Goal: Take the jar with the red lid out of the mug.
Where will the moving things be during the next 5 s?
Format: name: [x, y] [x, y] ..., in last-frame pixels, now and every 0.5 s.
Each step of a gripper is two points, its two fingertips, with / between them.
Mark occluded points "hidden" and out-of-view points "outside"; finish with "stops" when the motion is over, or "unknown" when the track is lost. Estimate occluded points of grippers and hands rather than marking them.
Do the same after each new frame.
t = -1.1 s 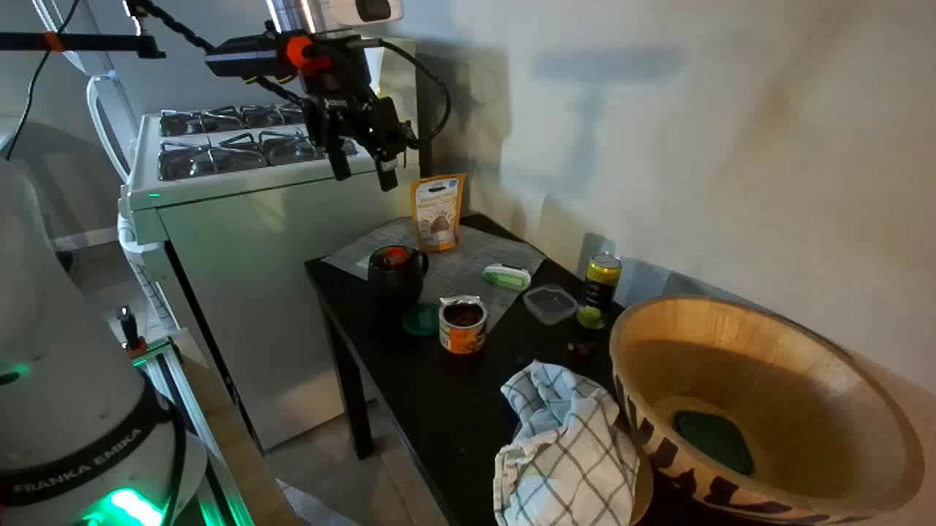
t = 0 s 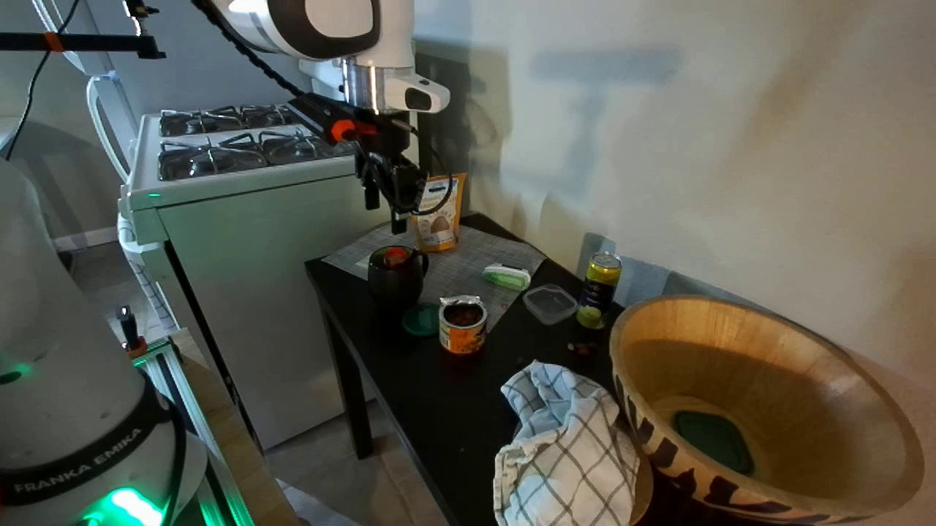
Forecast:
gripper: [401, 231]/[375, 210] [399, 238]/[380, 213] [403, 252]/[401, 222] [396, 274]/[400, 246] [397, 269]/[400, 253] [397, 268]/[399, 253] [398, 262]/[401, 247] [401, 244]/[402, 229] [395, 247]/[397, 227] [407, 255]/[408, 230] [405, 261]/[406, 246]

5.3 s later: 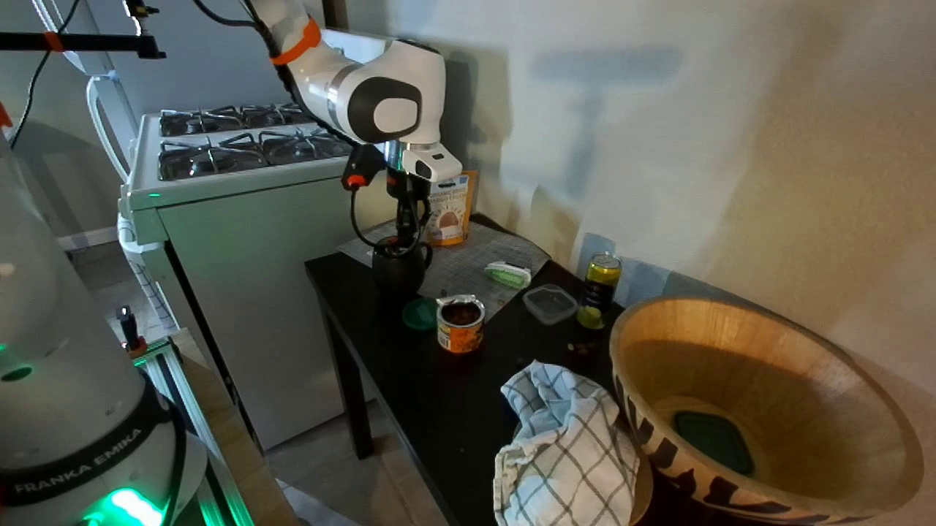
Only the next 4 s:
spice jar with red lid: [401, 269] [398, 263] [386, 226] [415, 172] [489, 221] [522, 261] [516, 286] [513, 308] [513, 313]
gripper: [405, 258]/[405, 246] [403, 253]/[403, 241] [395, 220]/[394, 209] [416, 157]/[418, 145] [499, 204]/[509, 186] [533, 252]/[542, 239] [521, 276]/[530, 265] [517, 297]/[527, 288] [518, 280]/[535, 262]

